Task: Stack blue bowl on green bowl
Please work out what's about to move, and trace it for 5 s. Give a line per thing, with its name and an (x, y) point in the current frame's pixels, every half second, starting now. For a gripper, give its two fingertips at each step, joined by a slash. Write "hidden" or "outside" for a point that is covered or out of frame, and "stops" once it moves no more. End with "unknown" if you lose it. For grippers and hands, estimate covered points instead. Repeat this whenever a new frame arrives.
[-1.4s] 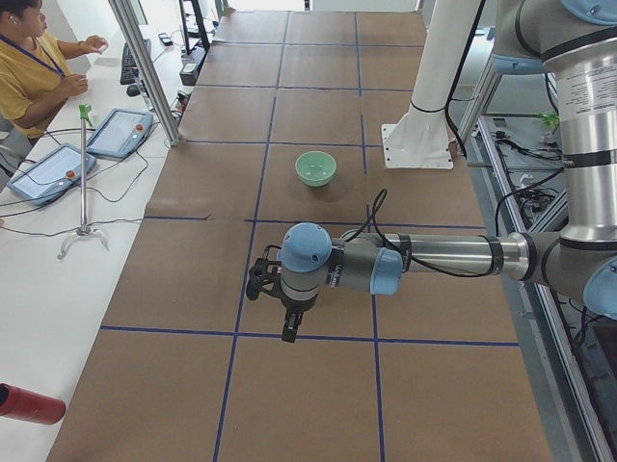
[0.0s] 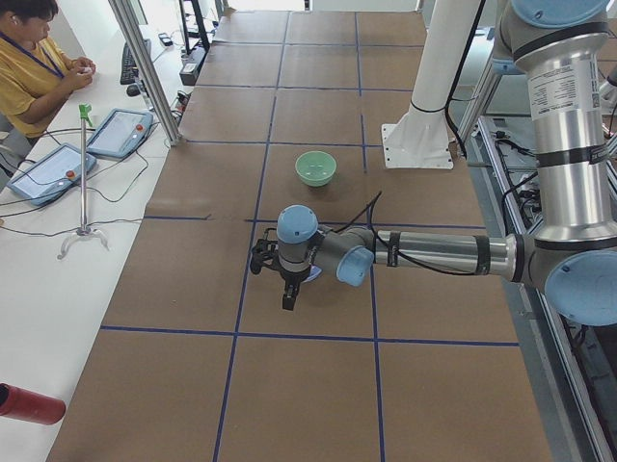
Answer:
blue bowl: (299, 266) (299, 266) (300, 258) (301, 250) (303, 235) (310, 192) (317, 152) (316, 161) stops
robot gripper: (287, 309)/(291, 292) (301, 298)/(302, 282) (302, 286)/(303, 273) (302, 274)/(303, 265) (305, 254)/(305, 249) (316, 208)/(314, 204) (326, 163)/(323, 161) (325, 170)/(322, 168) (326, 173)/(323, 170) (324, 175)/(319, 169) (318, 177)/(314, 166)

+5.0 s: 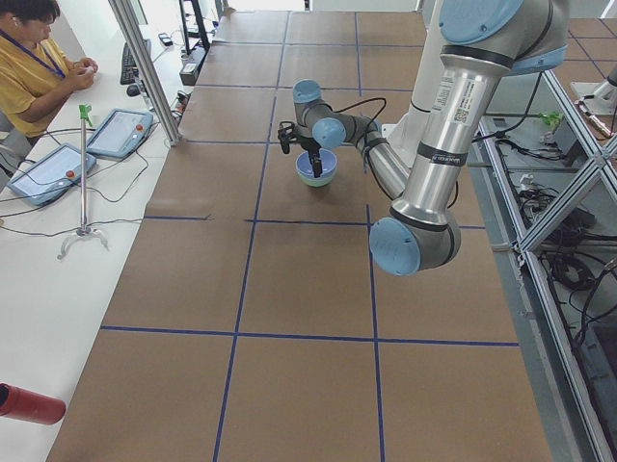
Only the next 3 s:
robot gripper: (318, 177)/(313, 166) (291, 225)/(298, 207) (267, 272)/(285, 248) (274, 308)/(287, 289) (281, 337)/(288, 321) stops

